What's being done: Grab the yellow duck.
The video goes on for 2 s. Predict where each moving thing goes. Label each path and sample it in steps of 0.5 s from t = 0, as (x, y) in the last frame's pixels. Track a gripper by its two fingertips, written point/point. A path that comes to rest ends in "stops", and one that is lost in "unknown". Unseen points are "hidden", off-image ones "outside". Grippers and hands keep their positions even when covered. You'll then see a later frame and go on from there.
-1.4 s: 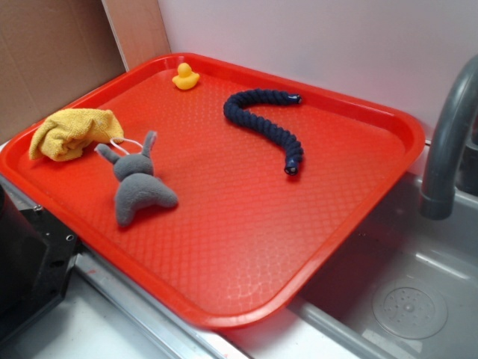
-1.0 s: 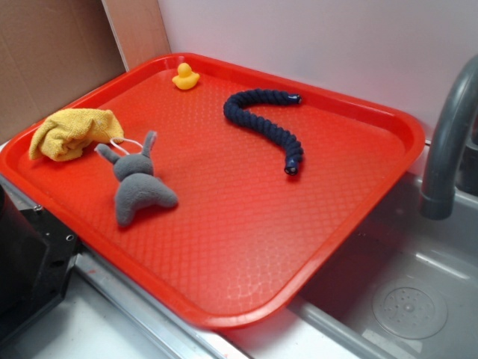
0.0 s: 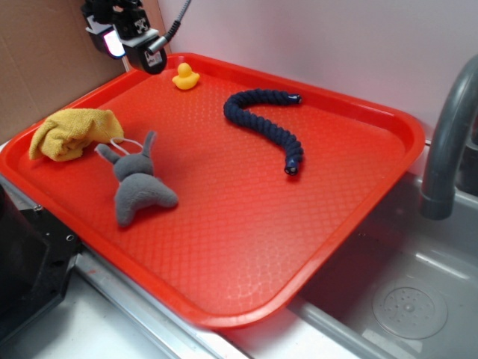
yellow rubber duck: (185, 77) (185, 77) (185, 77) (177, 80) (168, 83)
robot's right gripper: (133, 66)/(162, 77) (146, 65)/(181, 73) (166, 74)/(200, 81) (181, 91)/(210, 99) (183, 97)/(205, 103)

